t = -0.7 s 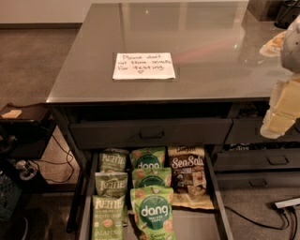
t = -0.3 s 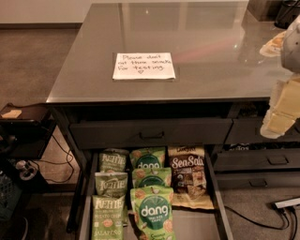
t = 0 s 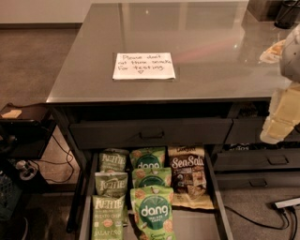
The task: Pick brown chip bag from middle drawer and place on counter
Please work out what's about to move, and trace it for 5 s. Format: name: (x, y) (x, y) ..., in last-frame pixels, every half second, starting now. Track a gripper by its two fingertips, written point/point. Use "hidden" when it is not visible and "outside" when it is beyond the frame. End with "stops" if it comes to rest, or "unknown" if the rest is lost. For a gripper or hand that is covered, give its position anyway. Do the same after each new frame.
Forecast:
robot gripper: (260, 59)/(263, 140) (253, 92)/(256, 167) (245, 118)/(245, 185) (239, 136)/(235, 195) (236, 145)/(230, 201) (223, 150)/(221, 204) (210, 154)/(212, 207) (202, 157)/(207, 210) (202, 157)/(208, 210) (204, 156)/(207, 206) (202, 155)/(205, 203)

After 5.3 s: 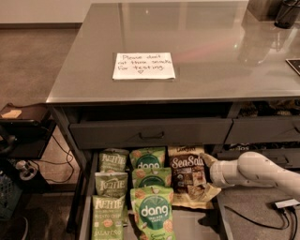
brown chip bag: (189, 175) (189, 175) (189, 175) (188, 174) (187, 173) (187, 174) (188, 174) (191, 175) (196, 176) (197, 175) (187, 168)
green Dang rice chip bag: (154, 219) (154, 219) (154, 219) (154, 219) (154, 219) (154, 219) (154, 219) (154, 219) (155, 218) (154, 222) (150, 236)
robot gripper: (200, 154)/(202, 202) (196, 155)/(198, 200) (192, 156)/(194, 199) (189, 158)/(191, 196) (186, 161)/(189, 194) (185, 169)/(186, 186) (186, 172)/(187, 182) (190, 173)/(190, 182) (194, 175)/(193, 184) (195, 175)/(194, 182) (186, 170)/(187, 175)

